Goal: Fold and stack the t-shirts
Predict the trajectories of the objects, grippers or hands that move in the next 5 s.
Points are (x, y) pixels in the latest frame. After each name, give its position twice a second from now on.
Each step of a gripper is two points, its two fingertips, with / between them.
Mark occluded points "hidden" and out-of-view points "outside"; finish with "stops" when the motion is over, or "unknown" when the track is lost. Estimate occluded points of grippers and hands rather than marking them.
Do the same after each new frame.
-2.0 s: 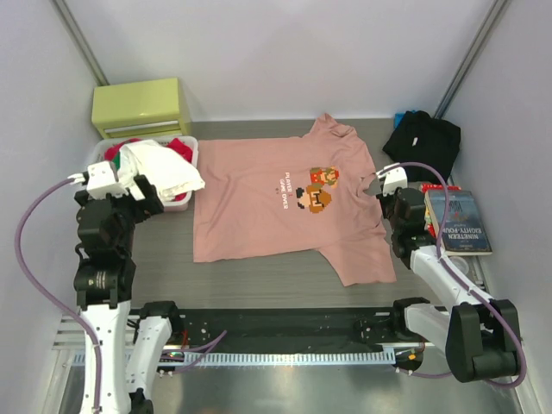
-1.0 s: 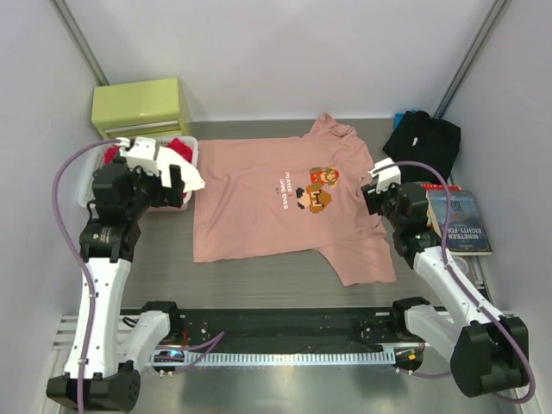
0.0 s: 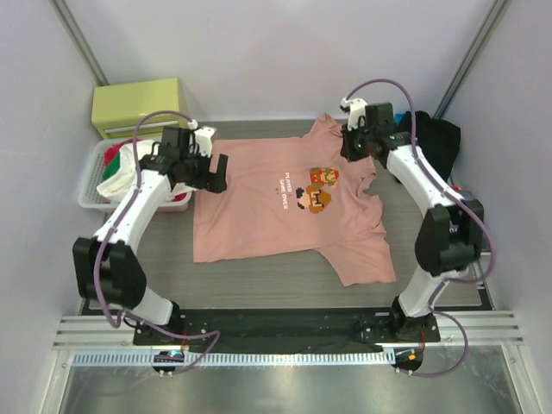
robot's left gripper: (200, 180)/(226, 187) (196, 171)/(224, 173) (222, 178)/(247, 183) (233, 181)/(233, 181) (230, 180)/(230, 180) (223, 185)/(223, 185) (220, 185)/(221, 185) (220, 186)/(220, 186) (206, 166)/(206, 166) (191, 195)/(191, 195) (204, 213)/(204, 213)
robot's right gripper: (342, 154)/(342, 154) (345, 155)/(345, 155) (347, 172)/(347, 172) (347, 173)/(347, 173) (351, 174)/(351, 174) (350, 178)/(350, 178) (370, 180)/(370, 180) (375, 184)/(375, 184) (390, 158)/(390, 158) (403, 190)/(403, 190) (387, 205)/(387, 205)

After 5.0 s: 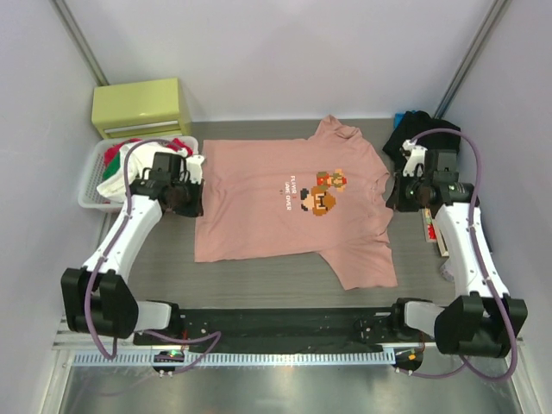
robot's left gripper: (203, 212)/(203, 212) (213, 197)/(213, 197) (207, 190)/(207, 190) (211, 196)/(211, 196) (216, 201)/(216, 201) (216, 201)/(216, 201) (216, 202)/(217, 202) (216, 205)/(217, 205) stops
robot's right gripper: (388, 204)/(388, 204) (374, 168)/(374, 168) (360, 160)/(360, 160) (359, 152)/(359, 152) (357, 154)/(357, 154) (356, 170)/(356, 170) (355, 172)/(355, 172) (358, 137)/(358, 137) (339, 115)/(339, 115) (345, 115)/(345, 115) (357, 142)/(357, 142)

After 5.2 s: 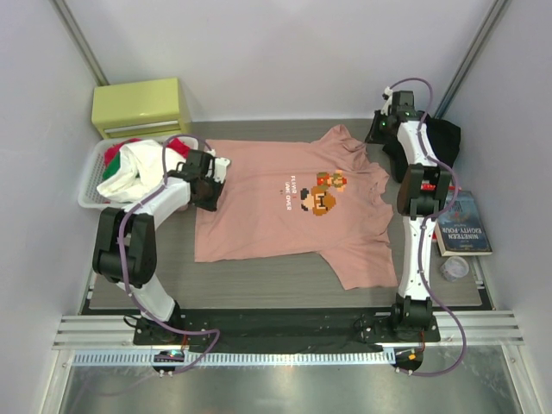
robot's right gripper: (364, 141)/(366, 142) (357, 139)/(367, 141) (355, 144)/(362, 146) (356, 146)/(359, 147) (357, 149)/(357, 149) (372, 141)/(372, 141) (363, 141)/(386, 140) (361, 138)/(385, 137) (364, 128)/(366, 128) (344, 121)/(344, 121) (352, 147)/(352, 147)

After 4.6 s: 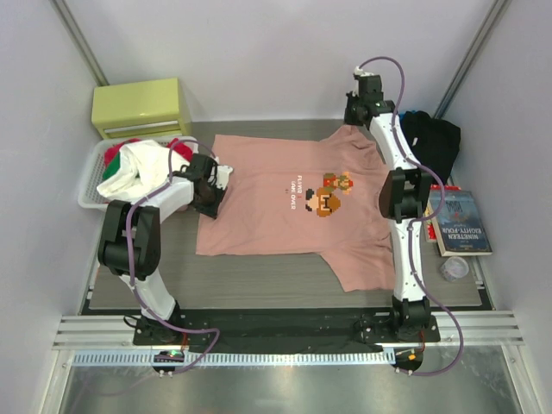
robot's left gripper: (216, 216)/(216, 216) (216, 217)/(216, 217) (216, 217)/(216, 217) (216, 219)/(216, 219) (216, 220)/(216, 220) (216, 215)/(216, 215) (218, 163)/(218, 163) (222, 158)/(222, 158) (229, 160)/(229, 160) (221, 160)/(221, 160) (217, 160)/(217, 160)
robot's right gripper: (346, 121)/(346, 121) (351, 146)/(351, 146) (358, 142)/(358, 142) (380, 139)/(380, 139) (382, 142)/(382, 142) (369, 134)/(369, 134) (382, 190)/(382, 190) (386, 185)/(386, 185) (388, 192)/(388, 192) stops

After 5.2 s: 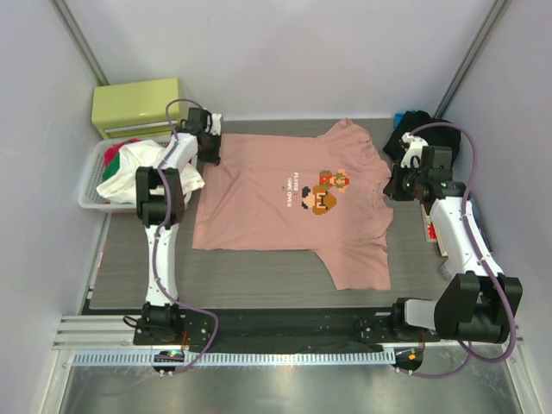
white t-shirt: (150, 172) (148, 174) (147, 174) (149, 187) (149, 187) (149, 187) (149, 187) (149, 187) (149, 187) (149, 187) (152, 182)
robot's left gripper: (218, 163)/(218, 163) (217, 168)/(217, 168) (217, 167)/(217, 167) (200, 119)/(200, 119) (181, 143)/(181, 143) (165, 188)/(165, 188) (199, 226)/(199, 226) (200, 217)/(200, 217) (172, 205)/(173, 205) (165, 190)/(165, 190) (175, 178)/(175, 178)
robot's right gripper: (385, 191)/(385, 191) (383, 195)/(383, 195) (383, 197)/(383, 197) (377, 217)/(377, 217) (378, 210)/(378, 210) (383, 205)/(383, 205) (394, 202)/(394, 202) (394, 205)/(394, 205) (390, 207)/(390, 207) (387, 211)/(387, 211) (387, 211)/(387, 211)

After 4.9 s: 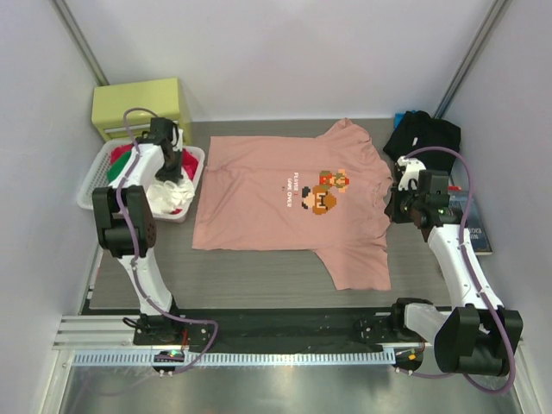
white t-shirt: (152, 184) (153, 178) (153, 173) stops
robot's left gripper: (174, 184)/(174, 184) (172, 170)/(173, 170) (171, 166)/(172, 166) (167, 152)/(167, 152) (159, 150)/(159, 150) (159, 210)/(160, 210) (170, 218)/(170, 218) (175, 222)/(175, 222) (174, 218)/(175, 218) (184, 226)/(184, 226) (183, 224)/(183, 224)
robot's right gripper: (386, 211)/(386, 211) (386, 212)/(386, 212) (386, 212)/(386, 212) (386, 212)/(386, 212) (387, 211)/(387, 211) (390, 216)/(390, 216) (409, 222)/(409, 222) (411, 234)/(411, 234) (401, 250)/(421, 236) (390, 255)/(410, 243) (388, 252)/(409, 241)

